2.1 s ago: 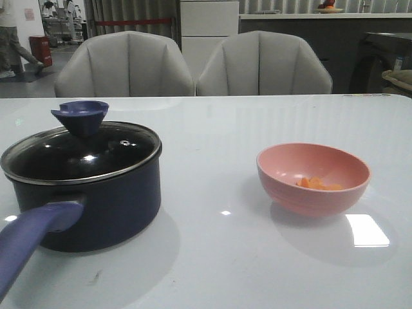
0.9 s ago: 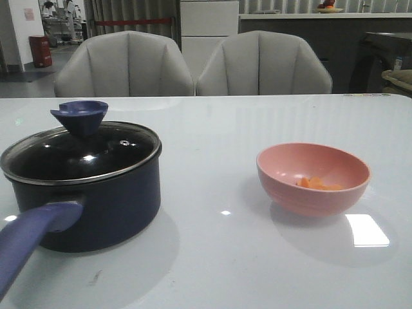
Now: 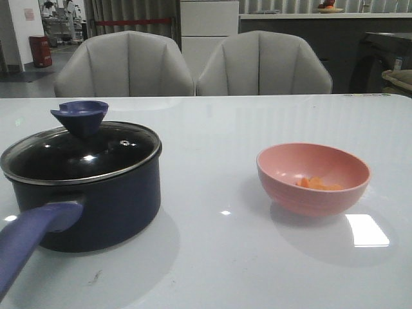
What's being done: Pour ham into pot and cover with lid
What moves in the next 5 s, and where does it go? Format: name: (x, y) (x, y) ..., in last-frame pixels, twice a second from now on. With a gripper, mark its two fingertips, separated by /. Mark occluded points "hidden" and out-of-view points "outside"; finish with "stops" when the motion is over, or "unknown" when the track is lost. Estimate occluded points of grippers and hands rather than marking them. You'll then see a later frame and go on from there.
glass lid with blue knob: (81, 149) (81, 149) (81, 149) (81, 149) (81, 149) (81, 149) (81, 149) (78, 147) (66, 135) (42, 114) hidden
left gripper: outside outside outside outside (49, 91)/(111, 85) (52, 123)/(115, 121) (62, 125)/(115, 123) (62, 122)/(114, 120) (48, 109)/(100, 107) (22, 88)/(75, 84) outside

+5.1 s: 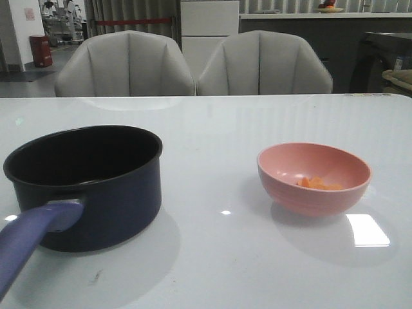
pink bowl: (313, 179) (313, 179) (313, 179) (313, 179) (313, 179) (313, 179) (313, 179) (313, 179) (313, 179) (289, 158) (222, 101)
orange ham slices: (318, 185) (318, 185) (318, 185) (318, 185) (318, 185) (318, 185) (318, 185) (318, 185) (318, 185) (294, 168) (227, 119)
right gripper: outside outside outside outside outside outside outside outside outside (319, 147)/(360, 148) (256, 87)/(289, 89)

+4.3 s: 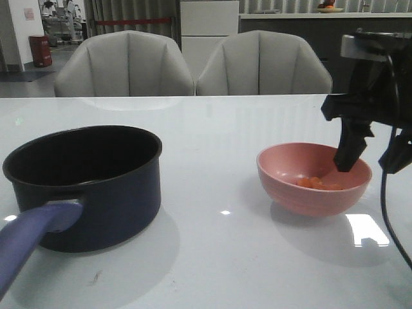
pink bowl: (313, 179) (247, 121) (180, 64) (114, 13) (59, 18) (57, 23) (51, 20) (108, 43) (172, 73) (294, 130) (306, 179)
orange ham slices: (318, 185) (252, 137) (185, 88) (120, 42) (70, 97) (83, 169) (85, 183) (89, 183) stops
right gripper: (342, 169)/(386, 169) (279, 109)/(314, 111) (217, 50)/(243, 52) outside (66, 57)/(84, 62) (73, 51)/(90, 56) (71, 52)/(88, 57) (115, 44)/(136, 49) (212, 65)/(233, 64) (325, 121)/(345, 118) (337, 159)/(361, 154)

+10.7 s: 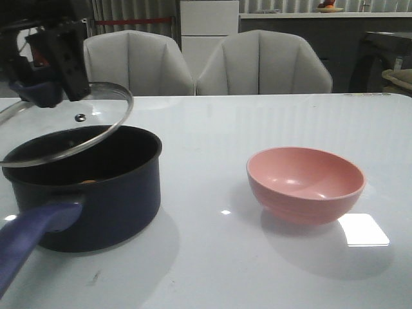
glass lid with blue knob: (57, 121) (75, 123) (80, 134) (78, 142) (77, 147) stops
left gripper: (28, 98)/(78, 98) (52, 100)/(99, 104) (62, 109)/(107, 116) (61, 116)/(107, 123) (62, 120)/(108, 127) (55, 122)/(112, 129) (44, 79)/(100, 86) outside outside outside outside

